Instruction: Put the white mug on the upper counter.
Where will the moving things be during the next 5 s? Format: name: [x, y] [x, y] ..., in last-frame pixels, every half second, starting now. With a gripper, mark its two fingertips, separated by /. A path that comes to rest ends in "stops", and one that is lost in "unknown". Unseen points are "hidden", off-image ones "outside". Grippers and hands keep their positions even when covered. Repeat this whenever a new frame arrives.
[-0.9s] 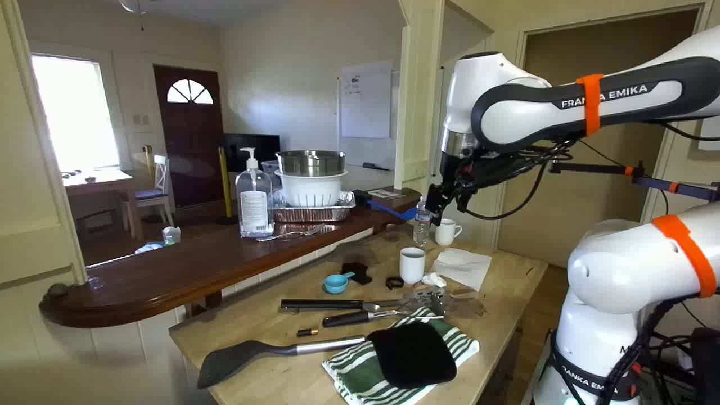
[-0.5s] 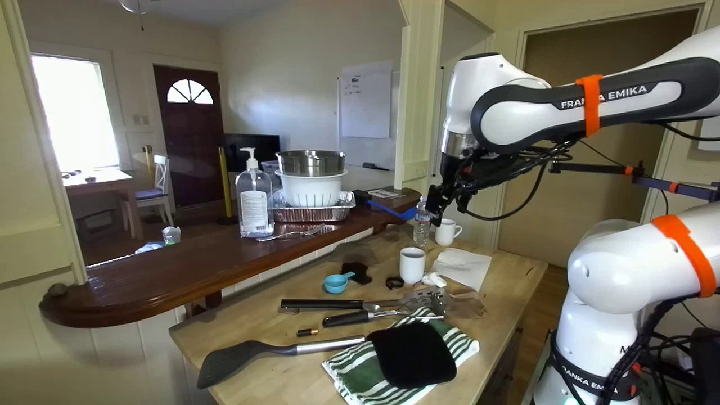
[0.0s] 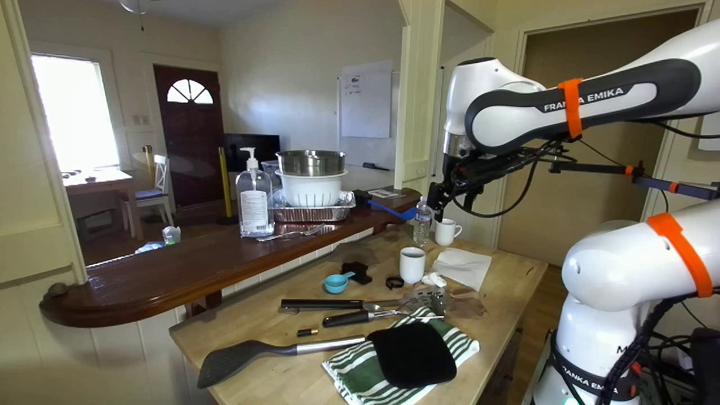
gripper: [465, 211]/[439, 221] [467, 214]/[439, 217] [466, 212]/[438, 215] [454, 221]/[425, 218] [439, 236]/[414, 230] [435, 239]/[410, 232] [431, 242]/[407, 235] [429, 253]/[405, 245] [426, 262]/[409, 257] stops

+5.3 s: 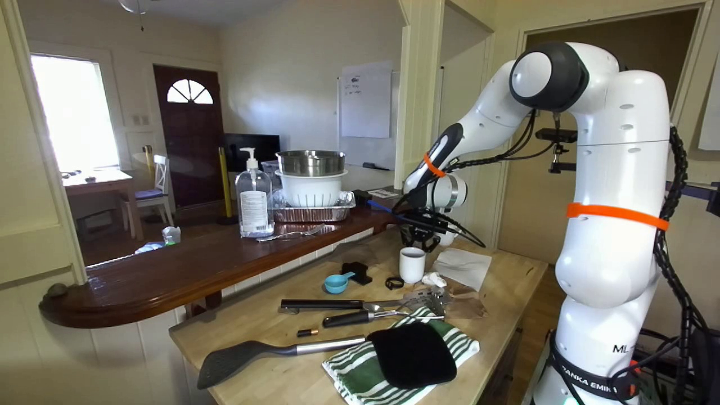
white mug: [412, 266] [412, 266] [414, 264] [417, 254] [419, 216] [411, 210] [404, 204] [384, 199] [373, 198] [367, 198] [366, 199]
gripper: [420, 260]/[409, 257] [418, 259]/[411, 257] [416, 259]/[412, 258] [420, 250]/[416, 249] [425, 213]/[421, 212] [425, 204]/[421, 204] [416, 201]/[412, 200] [397, 197]/[394, 196] [387, 196]/[385, 194] [382, 197]/[380, 196] [384, 195]/[375, 191]

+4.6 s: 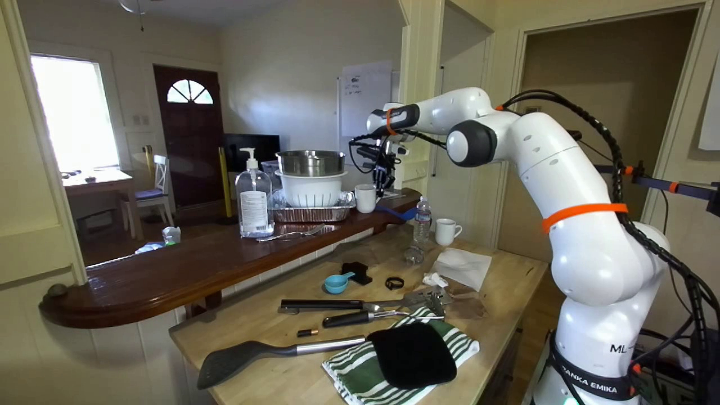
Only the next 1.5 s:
gripper: [381, 197]/[379, 196] [386, 193]/[376, 189] [395, 172]/[377, 166] [410, 160]/[387, 154]

